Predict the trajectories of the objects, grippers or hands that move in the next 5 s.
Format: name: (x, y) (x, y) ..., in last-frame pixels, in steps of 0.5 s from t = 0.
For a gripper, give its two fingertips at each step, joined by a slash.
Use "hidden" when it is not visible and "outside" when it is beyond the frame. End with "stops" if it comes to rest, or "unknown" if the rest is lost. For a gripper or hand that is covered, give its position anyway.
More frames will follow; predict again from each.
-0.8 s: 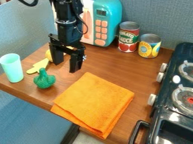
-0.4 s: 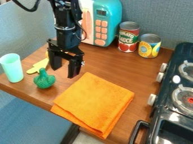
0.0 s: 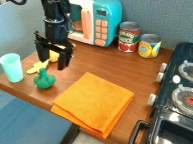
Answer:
green toy broccoli: (44, 79) (44, 79) (44, 79) (51, 72) (58, 65) (64, 58) (91, 59) (117, 62) (120, 67) (123, 71) (124, 73)
black robot gripper: (44, 61)/(62, 69) (36, 61)/(53, 68) (34, 65)/(51, 71) (42, 61)/(56, 66) (50, 56)/(60, 60) (58, 52)/(65, 54) (85, 54)/(91, 56) (112, 57)/(117, 60) (115, 61)/(120, 64) (118, 66)/(123, 69) (108, 59)/(117, 66)

